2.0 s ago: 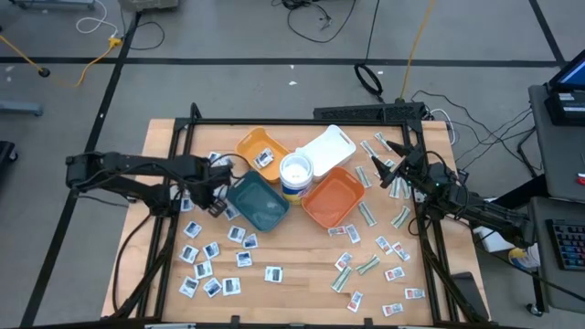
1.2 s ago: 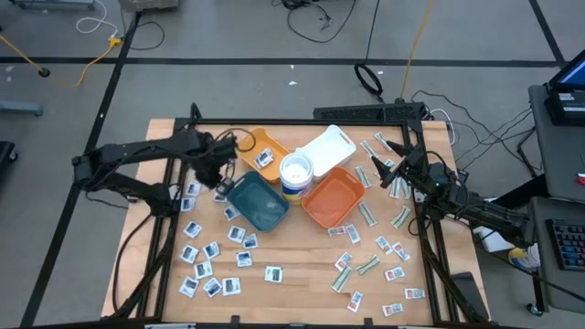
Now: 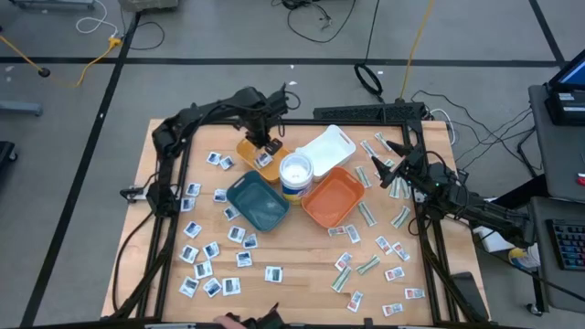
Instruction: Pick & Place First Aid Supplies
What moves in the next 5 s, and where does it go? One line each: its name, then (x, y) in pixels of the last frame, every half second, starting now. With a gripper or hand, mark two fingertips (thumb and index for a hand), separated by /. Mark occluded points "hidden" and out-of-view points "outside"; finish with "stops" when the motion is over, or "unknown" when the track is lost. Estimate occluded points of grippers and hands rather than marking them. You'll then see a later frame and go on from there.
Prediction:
human hand: (232, 327)/(215, 319) (239, 327)/(223, 320) (243, 327)/(228, 321) outside outside outside outside outside outside outside outside
robot's left gripper: (259, 149)/(259, 149) (266, 151)/(268, 152) (262, 148)/(273, 156) (254, 145)/(266, 155) (248, 160)/(259, 172) (231, 195)/(243, 209) (224, 216)/(234, 232) (227, 227)/(234, 244) (234, 229)/(239, 246) (235, 238)/(236, 240) (222, 233)/(222, 233)

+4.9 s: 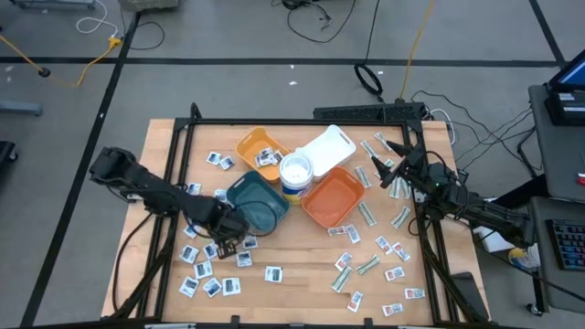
white and blue packet: hidden hidden (222, 191) hidden (261, 158) (266, 159) (265, 156) (266, 156) hidden (266, 155) (266, 155)
human hand: outside outside outside outside (239, 327)/(231, 322) (251, 327)/(240, 317) (249, 327)/(236, 316) outside outside outside outside
robot's left gripper: (225, 236)/(225, 236) (206, 220)/(206, 220) (209, 206)/(209, 206) (237, 168)/(237, 168) (254, 157)/(254, 157) (263, 156)/(265, 157) (259, 155)/(270, 162) (255, 151)/(267, 159) (249, 171)/(259, 182) (223, 203)/(233, 216) (198, 228)/(207, 242)

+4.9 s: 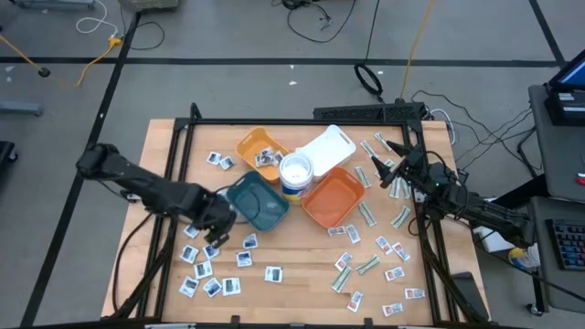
white and blue packet: (189, 254) (189, 254) hidden hidden hidden hidden hidden hidden hidden (260, 155) (264, 156)
robot's left gripper: (203, 223)/(213, 236) (187, 238)/(192, 254) (188, 244)/(190, 261) (188, 248)/(189, 262) (188, 255)/(188, 256) (202, 248)/(202, 248) (199, 221)/(199, 221) (227, 184)/(227, 184) (249, 150)/(249, 150) (261, 153)/(261, 153) (265, 152)/(269, 155)

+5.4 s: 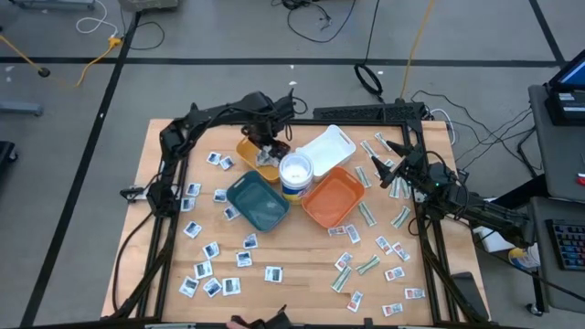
white and blue packet: (203, 270) (203, 270) (203, 270) (203, 270) (203, 270) hidden hidden hidden hidden hidden (206, 281)
robot's left gripper: (261, 150)/(273, 157) (246, 150)/(260, 157) (237, 181)/(251, 189) (213, 223)/(227, 233) (197, 249)/(209, 261) (195, 260)/(207, 272) (198, 268)/(209, 280) (201, 271)/(204, 275) (200, 271)/(201, 272) (199, 260)/(200, 260) (219, 233)/(219, 233)

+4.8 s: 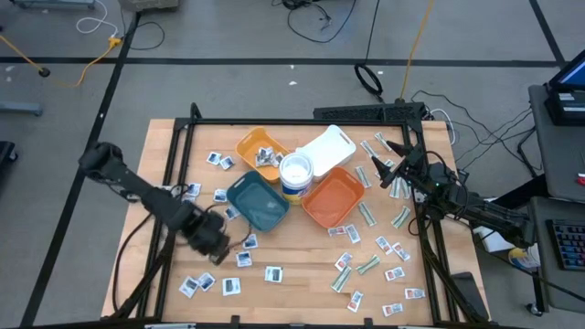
robot's left gripper: (207, 249)/(208, 250) (224, 206)/(224, 206) (225, 177)/(225, 177) (252, 151)/(252, 151) (258, 153)/(258, 153) (256, 151)/(262, 155) (242, 149)/(257, 157) (244, 158)/(259, 169) (232, 206)/(240, 224) (207, 260)/(201, 285) (193, 273)/(185, 297)

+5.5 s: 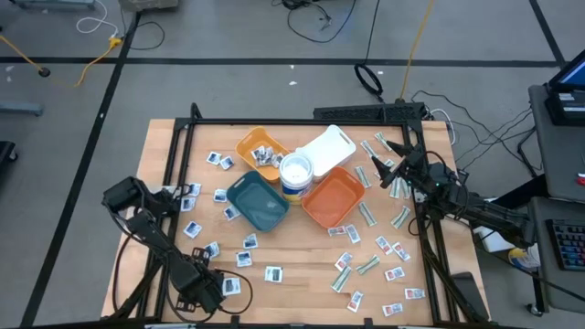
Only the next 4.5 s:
robot's left gripper: (196, 271)/(189, 293) (196, 276)/(194, 288) (192, 285)/(192, 286) (206, 269)/(206, 269) (212, 235)/(212, 235) (228, 196)/(228, 196) (237, 173)/(237, 173) (257, 149)/(257, 149) (267, 154)/(267, 154) (265, 151)/(272, 156)

